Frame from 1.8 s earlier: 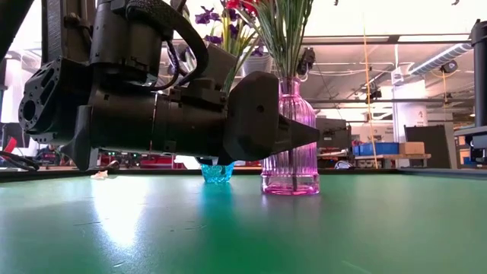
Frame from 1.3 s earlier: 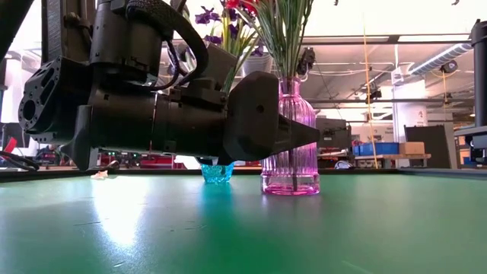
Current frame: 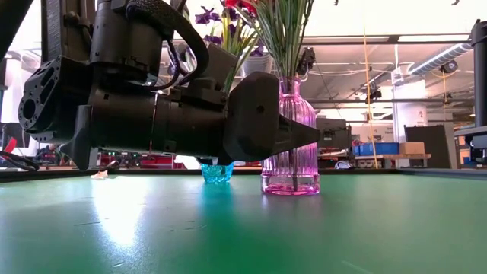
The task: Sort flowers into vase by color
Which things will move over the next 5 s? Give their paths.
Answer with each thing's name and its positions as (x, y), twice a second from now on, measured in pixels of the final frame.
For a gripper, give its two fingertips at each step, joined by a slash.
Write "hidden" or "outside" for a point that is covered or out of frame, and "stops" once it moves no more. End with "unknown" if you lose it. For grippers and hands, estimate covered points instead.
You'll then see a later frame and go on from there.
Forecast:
flower stem with broad green leaves: (304, 18) (303, 29) (300, 38) (299, 44) (299, 48) (298, 50) (298, 52) (298, 54) stops
robot's left gripper: (284, 144)/(309, 140) (283, 145)/(309, 140) (283, 145)/(309, 141) (283, 146)/(309, 141) (283, 147)/(308, 142) (283, 148)/(308, 143) (283, 149)/(308, 144) (283, 149)/(308, 145) (282, 149)/(308, 145) (278, 152)/(307, 150) (272, 144)/(304, 139)
robot's right gripper: outside outside outside outside outside (283, 5)/(283, 6) outside outside/(286, 3) outside/(299, 11) outside/(310, 6) outside/(320, 3)

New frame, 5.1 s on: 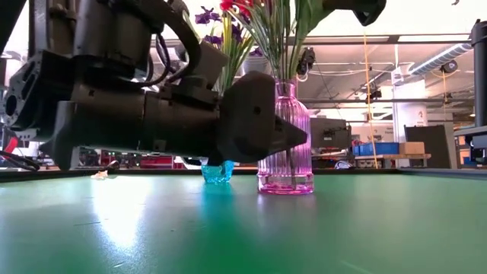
robot's left gripper: (270, 142)/(303, 136) (253, 125)/(286, 120) (244, 115)/(279, 109) (228, 103)/(263, 99) (211, 76)/(244, 65) (189, 30)/(210, 3) (176, 22)/outside outside (132, 54)/(134, 27) (149, 74)/(148, 56) (142, 61)/(144, 49)
robot's right gripper: outside/(323, 6) outside outside/(334, 3) outside/(346, 26) outside/(364, 17) outside/(367, 16) (355, 5)/(343, 32) outside/(360, 19) outside/(378, 10) outside/(384, 12) outside/(378, 15)

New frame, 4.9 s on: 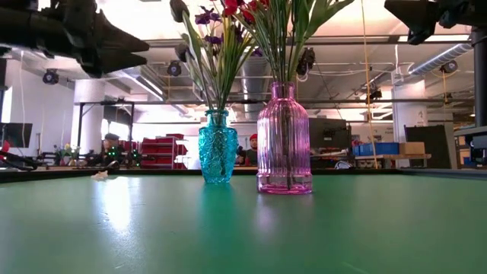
robot's left gripper: (146, 59)/(148, 48) (130, 71)/(127, 55) (125, 77)/(120, 60) (125, 83)/(123, 67) (126, 86)/(124, 71) (127, 89)/(125, 76) (127, 93)/(126, 81) (128, 96)/(126, 85) stops
robot's right gripper: outside/(378, 13) (399, 7)/(385, 21) (391, 58)/(380, 66) (389, 68)/(380, 73) stops

